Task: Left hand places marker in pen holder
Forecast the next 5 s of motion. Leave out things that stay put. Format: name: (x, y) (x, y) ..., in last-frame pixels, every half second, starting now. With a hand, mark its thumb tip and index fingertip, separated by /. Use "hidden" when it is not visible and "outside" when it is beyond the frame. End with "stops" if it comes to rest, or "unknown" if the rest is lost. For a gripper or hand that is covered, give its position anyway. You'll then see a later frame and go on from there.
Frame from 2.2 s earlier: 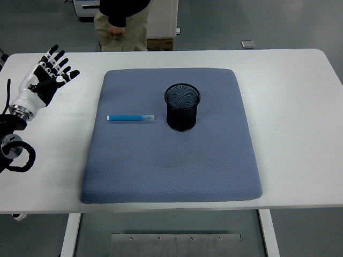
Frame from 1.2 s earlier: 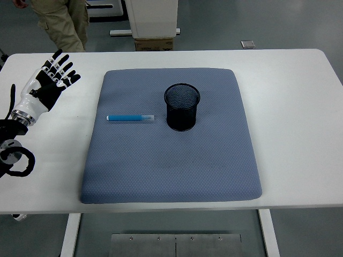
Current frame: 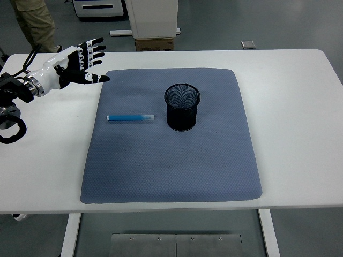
black and white robot hand: (109, 79)/(103, 39) (119, 93)/(123, 52) (122, 112)/(137, 73) (123, 117)/(142, 79) (118, 122)/(140, 87) (117, 131)/(142, 100) (122, 134)/(148, 105) (126, 136)/(152, 107) (129, 135)/(152, 111) (131, 133)/(150, 116) (132, 130)/(147, 121)

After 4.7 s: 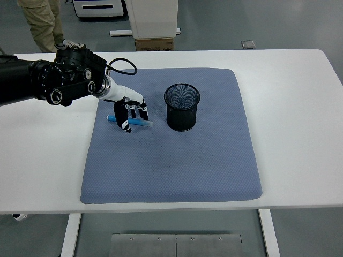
blue marker: (130, 121) (130, 122) (129, 123) (129, 123) (129, 120) (130, 119) (130, 122) (130, 122) (129, 123) (129, 120) (133, 112)
black and white robot hand: (130, 132)/(146, 120) (134, 129)/(147, 123) (135, 130)/(146, 124) (135, 128)/(145, 124) (135, 126)/(143, 124) (135, 124)/(142, 124) (134, 126)/(145, 123) (134, 125)/(144, 123) (134, 126)/(144, 124) (133, 124)/(143, 122) (136, 115)/(147, 113)

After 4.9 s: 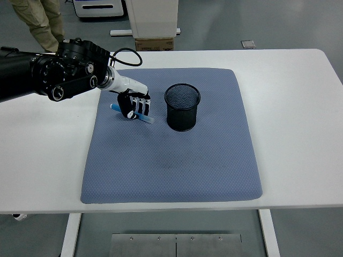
blue marker: (132, 114) (136, 106) (144, 95) (156, 87) (178, 84) (198, 83) (201, 85) (190, 99) (183, 107) stops
black and white robot hand: (136, 117)/(146, 115) (139, 109)/(150, 106) (147, 98)/(158, 95) (159, 89)/(171, 85) (180, 85)/(192, 80) (198, 82)/(211, 74) (203, 81)/(216, 69) (200, 81)/(214, 51) (190, 74)/(199, 28) (156, 57)/(149, 20) (125, 44)/(108, 16)

